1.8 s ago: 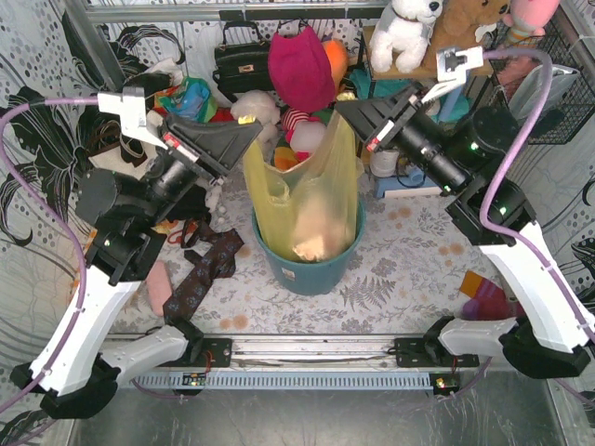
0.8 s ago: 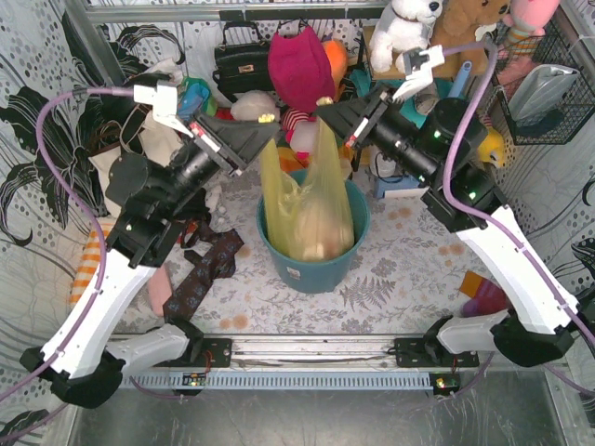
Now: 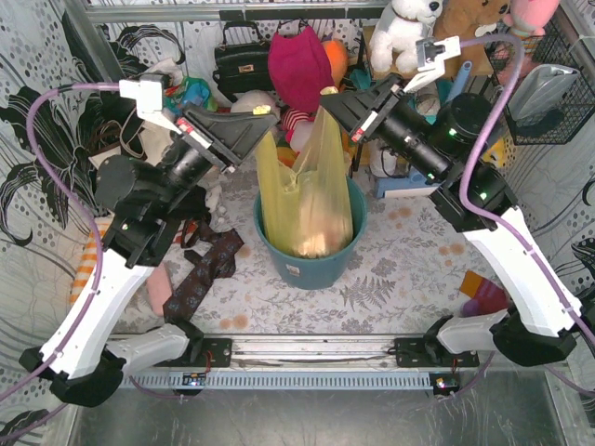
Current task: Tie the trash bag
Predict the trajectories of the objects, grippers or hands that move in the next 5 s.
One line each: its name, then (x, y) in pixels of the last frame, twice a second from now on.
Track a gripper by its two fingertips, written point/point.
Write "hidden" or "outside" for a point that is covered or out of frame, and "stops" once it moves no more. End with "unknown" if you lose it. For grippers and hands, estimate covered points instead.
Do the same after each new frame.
robot's left gripper: (271, 114)/(271, 114) (278, 121)/(278, 121) (269, 140)/(269, 140) (263, 122)/(263, 122) (264, 137)/(264, 137) (264, 138)/(264, 138) (263, 141)/(263, 141) (263, 142)/(263, 142) (264, 143)/(264, 143) (260, 139)/(266, 148) (229, 148)/(252, 183)
robot's right gripper: (323, 97)/(323, 97) (320, 111)/(320, 111) (324, 136)/(324, 136) (330, 104)/(330, 104) (337, 129)/(337, 129) (362, 120)/(374, 116) (308, 127)/(319, 102) (272, 165)/(279, 124) (257, 174)/(261, 138) (249, 164)/(250, 159) (250, 161)/(250, 161)

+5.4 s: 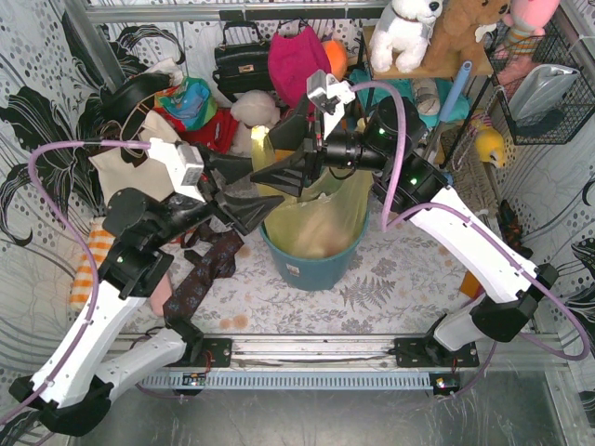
robot's left gripper: (264, 162)/(283, 196) (266, 164)/(284, 198) (263, 161)/(283, 195) (262, 139)/(285, 168) (238, 139)/(265, 168) (252, 127)/(281, 161) (271, 135)/(281, 149) (279, 151)/(279, 151) (278, 160)/(278, 160) (280, 170)/(282, 173) (281, 175)/(282, 177)
robot's right gripper: (252, 174)/(254, 143) (251, 147)/(258, 120) (250, 132)/(250, 132) (249, 136)/(249, 136) (252, 134)/(252, 134) (252, 135)/(252, 135) (250, 136)/(250, 136) (250, 136)/(250, 136) (249, 140)/(249, 140) (249, 131)/(249, 131) (250, 125)/(250, 125)

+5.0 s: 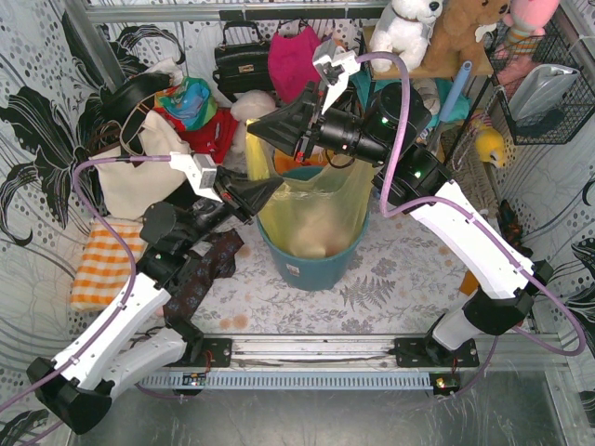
robot's left gripper: (281, 176)/(283, 177) (283, 180)/(283, 180) (281, 180)/(281, 180) (281, 180)/(281, 180) (278, 178)/(282, 182) (240, 131)/(258, 153) (267, 87)/(284, 117) (331, 141)/(349, 173) (333, 134)/(359, 169) (349, 120)/(376, 155) (360, 136)/(373, 153)
robot's right gripper: (250, 124)/(250, 124) (253, 129)/(261, 116) (348, 117)/(372, 101) (347, 131)/(364, 125) (358, 127)/(358, 127) (355, 124)/(355, 124) (355, 121)/(355, 121) (354, 120)/(354, 120) (351, 121)/(351, 121) (349, 123)/(349, 123) (350, 128)/(350, 128)

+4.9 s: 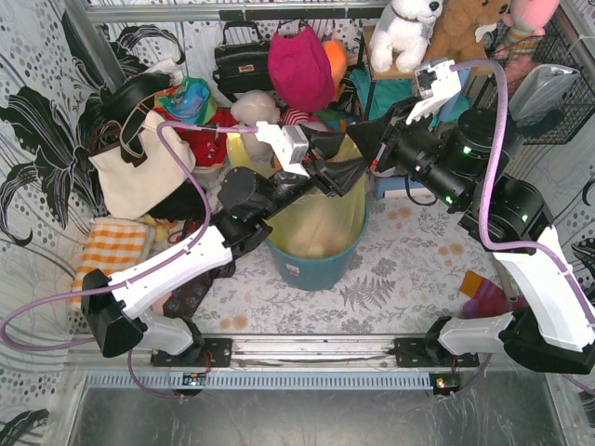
robot's left gripper: (358, 131)/(374, 152) (368, 147)/(368, 147) (367, 147)/(367, 147) (365, 146)/(365, 146) (365, 146)/(365, 146) (360, 153)/(361, 154) (359, 163)/(361, 165) (357, 164)/(361, 169) (352, 157)/(369, 175) (341, 132)/(355, 150) (354, 147)/(356, 149)
robot's right gripper: (349, 127)/(349, 127) (353, 132)/(366, 128) (349, 142)/(356, 140) (354, 145)/(359, 144) (351, 145)/(352, 144) (354, 139)/(354, 139) stops

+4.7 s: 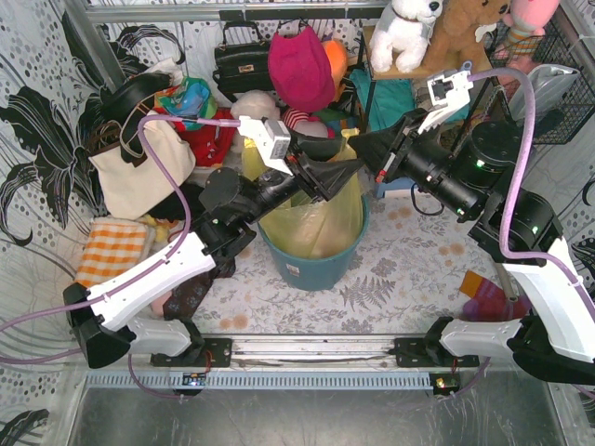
robot's left gripper: (347, 138)/(361, 156) (355, 148)/(355, 148) (356, 153)/(356, 153) (354, 156)/(354, 156) (343, 147)/(361, 171) (355, 157)/(370, 175) (360, 165)/(360, 165) (362, 170)/(362, 170) (358, 166)/(365, 176) (336, 160)/(352, 189) (322, 152)/(338, 183)
robot's right gripper: (350, 138)/(350, 138) (345, 142)/(355, 139) (342, 153)/(357, 144) (337, 156)/(358, 145) (341, 150)/(341, 150) (339, 152)/(339, 152) (329, 169)/(345, 156) (329, 164)/(342, 153) (331, 161)/(331, 161) (334, 160)/(334, 160) (331, 185)/(331, 185)

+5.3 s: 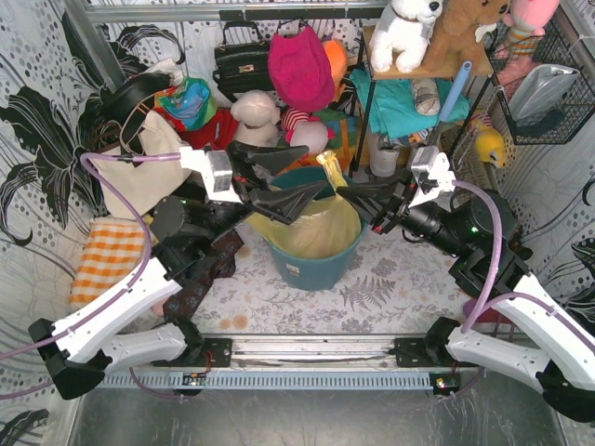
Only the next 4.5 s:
robot's left gripper: (307, 148)/(325, 180) (321, 156)/(332, 181) (322, 160)/(330, 180) (328, 162)/(333, 176) (331, 172)/(331, 172) (324, 184)/(324, 184) (317, 203)/(317, 203) (309, 210)/(309, 210) (309, 207)/(309, 207) (307, 184)/(307, 184)
robot's right gripper: (337, 188)/(337, 188) (332, 197)/(332, 197) (332, 197)/(332, 197) (333, 197)/(333, 197) (333, 197)/(333, 197) (331, 165)/(342, 148) (276, 147)/(290, 125) (257, 163)/(268, 137) (246, 156)/(247, 155) (282, 150)/(282, 150)

